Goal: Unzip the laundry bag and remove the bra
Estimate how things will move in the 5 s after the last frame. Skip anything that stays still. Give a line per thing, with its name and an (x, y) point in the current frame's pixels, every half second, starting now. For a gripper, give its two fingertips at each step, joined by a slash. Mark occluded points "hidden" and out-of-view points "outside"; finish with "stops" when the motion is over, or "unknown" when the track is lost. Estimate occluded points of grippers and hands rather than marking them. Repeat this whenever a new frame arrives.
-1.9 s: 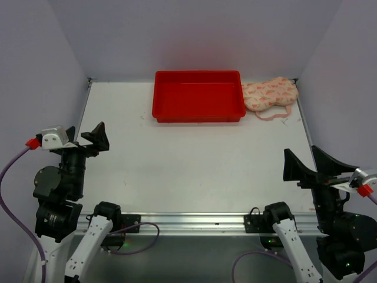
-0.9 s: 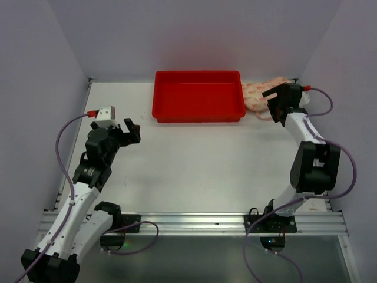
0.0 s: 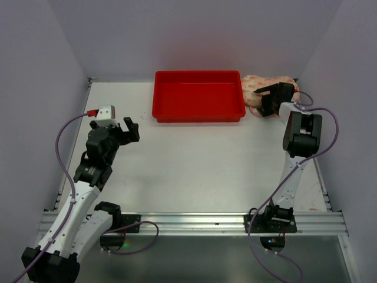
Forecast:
peach patterned laundry bag: (269, 93) (270, 94) (268, 90) (221, 127) (188, 160) (188, 162) (187, 162) (183, 164) (174, 167) (174, 167) (164, 156)
robot's left gripper: (115, 126)/(137, 124) (115, 126)/(136, 124) (114, 126)/(136, 125) (118, 128)/(139, 128) (131, 139)/(150, 140) (163, 144)/(179, 145) (169, 138)/(184, 137) (172, 141)/(172, 141) (140, 161)/(152, 148) (146, 169)/(161, 161) (153, 175)/(168, 169)
robot's right gripper: (255, 93)/(258, 108) (258, 102)/(258, 102) (277, 86)/(277, 86) (203, 150)/(203, 150) (200, 170)/(212, 168) (203, 161)/(216, 161) (201, 161)/(213, 162) (201, 162)/(213, 162) (198, 166)/(210, 163) (193, 177)/(202, 178) (188, 157)/(190, 158)

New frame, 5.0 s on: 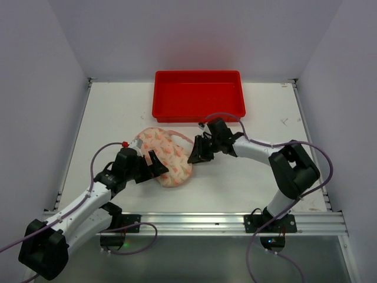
peach patterned laundry bag: (165, 156) (158, 149) (157, 148) (158, 147) (157, 145) (158, 144) (161, 144) (163, 144) (166, 144) (181, 146) (175, 148)
robot's left gripper: (152, 175)/(167, 170) (156, 176)/(170, 170) (154, 166)/(163, 158) (161, 162)/(161, 162) (162, 152)/(162, 152) (163, 154)/(163, 154) (165, 151)/(165, 151) (166, 151)/(166, 151) (167, 152)/(167, 152) (176, 154)/(176, 154) (155, 159)/(168, 153)
robot's right gripper: (188, 162)/(191, 162) (190, 146)/(199, 146) (191, 158)/(201, 155) (180, 167)/(190, 162) (176, 173)/(184, 169) (172, 167)/(180, 164) (172, 164)/(179, 163) (174, 161)/(178, 160) (180, 161)/(180, 161) (211, 160)/(211, 160) (189, 175)/(189, 175)

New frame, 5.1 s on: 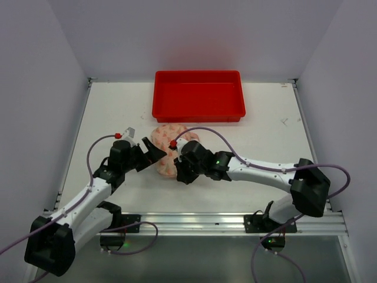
peach patterned laundry bag: (173, 149) (171, 148) (168, 147) (163, 145) (161, 144) (180, 143) (192, 150) (189, 147) (188, 146) (187, 147) (185, 150)
robot's left gripper: (152, 161)/(165, 153) (156, 172)/(166, 162) (156, 174)/(167, 163) (147, 179)/(159, 166) (160, 171)/(163, 166) (169, 163)/(169, 163) (161, 161)/(171, 158) (151, 164)/(163, 155) (164, 168)/(172, 159) (165, 161)/(165, 161) (155, 155)/(155, 155)
robot's right gripper: (178, 178)/(178, 178) (169, 178)/(169, 178) (169, 176)/(169, 176) (169, 170)/(169, 170) (168, 171)/(168, 171) (205, 161)/(205, 161) (197, 172)/(197, 172) (175, 168)/(175, 168) (173, 167)/(173, 167) (191, 164)/(191, 164) (216, 161)/(216, 161)

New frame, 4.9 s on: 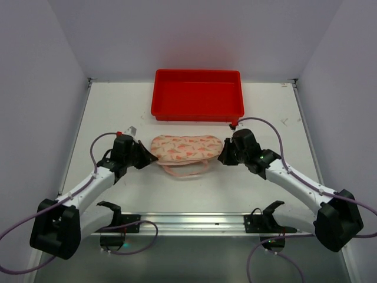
peach patterned laundry bag: (187, 150) (173, 148) (170, 146) (170, 146) (182, 148) (184, 150) (189, 157) (191, 157) (192, 157) (196, 157) (209, 155)
white bra: hidden (170, 150) (167, 147) (167, 147) (180, 149) (183, 151) (189, 159) stops
robot's left gripper: (156, 158)/(156, 158) (147, 148)/(162, 141) (151, 166)/(162, 157) (165, 163)/(165, 163) (169, 164)/(169, 163) (174, 171)/(174, 171) (155, 165)/(171, 163) (167, 158)/(176, 155) (181, 153)/(181, 153) (221, 131)/(222, 131) (234, 148)/(252, 152)
robot's right gripper: (219, 158)/(219, 158) (184, 174)/(184, 174) (165, 170)/(165, 170) (168, 172)/(168, 172) (206, 168)/(206, 168) (213, 164)/(213, 164) (212, 175)/(229, 173) (208, 162)/(227, 160) (210, 162)/(228, 160) (226, 152)/(245, 152) (241, 150)/(260, 150)

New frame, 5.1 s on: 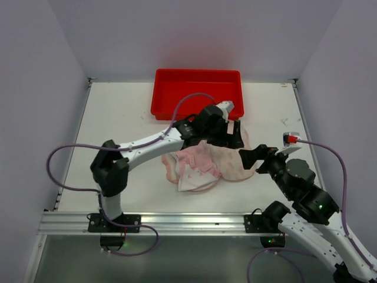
pink bra: (193, 154) (193, 154) (193, 154) (193, 154) (193, 154) (193, 153) (194, 148) (194, 137) (215, 118) (194, 81) (186, 95)
robot's left gripper: (225, 141)/(243, 145) (148, 130)/(166, 126) (129, 153)/(147, 147) stops
robot's right gripper: (240, 150)/(259, 150) (199, 153)/(214, 148) (171, 157)/(182, 149) (179, 154)/(185, 151) (183, 152)/(183, 152) (180, 154)/(183, 151) (182, 152)/(182, 152) (193, 128)/(193, 128) (214, 87)/(214, 87) (199, 58)/(199, 58) (186, 76)/(186, 76)

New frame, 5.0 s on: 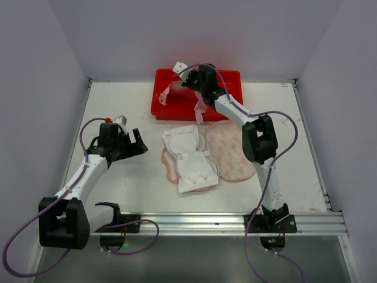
pink bra: (186, 96) (189, 88) (192, 97) stops
white bra: (190, 159) (190, 159) (190, 159) (190, 159) (190, 159) (190, 159) (192, 159) (188, 155) (207, 108) (200, 62) (196, 84)
robot's right gripper: (186, 75)/(186, 75) (193, 60)/(193, 60) (193, 81)/(193, 81) (185, 85)/(197, 70) (164, 144)/(180, 134) (171, 157)/(186, 150) (179, 154)/(185, 151) (183, 148)/(183, 148) (202, 94)/(202, 94) (202, 49)/(202, 49) (197, 79)/(197, 79)

